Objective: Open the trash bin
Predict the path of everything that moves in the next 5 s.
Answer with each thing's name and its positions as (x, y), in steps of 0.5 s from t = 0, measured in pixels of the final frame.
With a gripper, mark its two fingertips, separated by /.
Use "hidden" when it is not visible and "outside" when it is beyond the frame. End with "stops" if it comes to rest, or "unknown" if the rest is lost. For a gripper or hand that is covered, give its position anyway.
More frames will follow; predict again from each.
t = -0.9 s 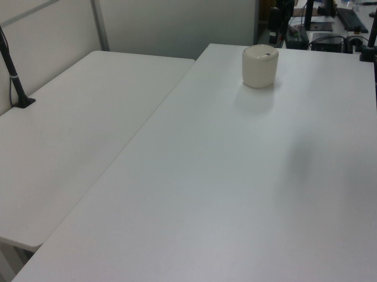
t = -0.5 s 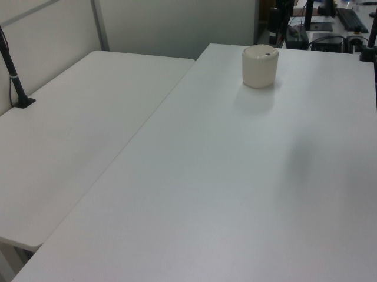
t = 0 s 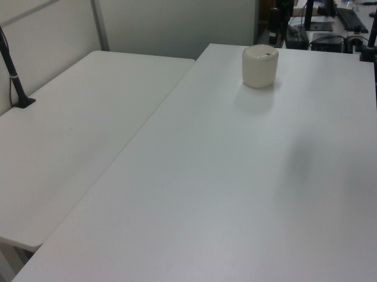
gripper: (282, 34)/(273, 43) (282, 34)/(273, 44) (283, 34)/(273, 43) (281, 24)/(273, 32) (264, 27)/(261, 28) (265, 34)/(265, 34) (268, 48)/(268, 48) (265, 52)/(265, 52) (264, 52)/(264, 52) (269, 31)/(269, 31) (277, 28)/(277, 28)

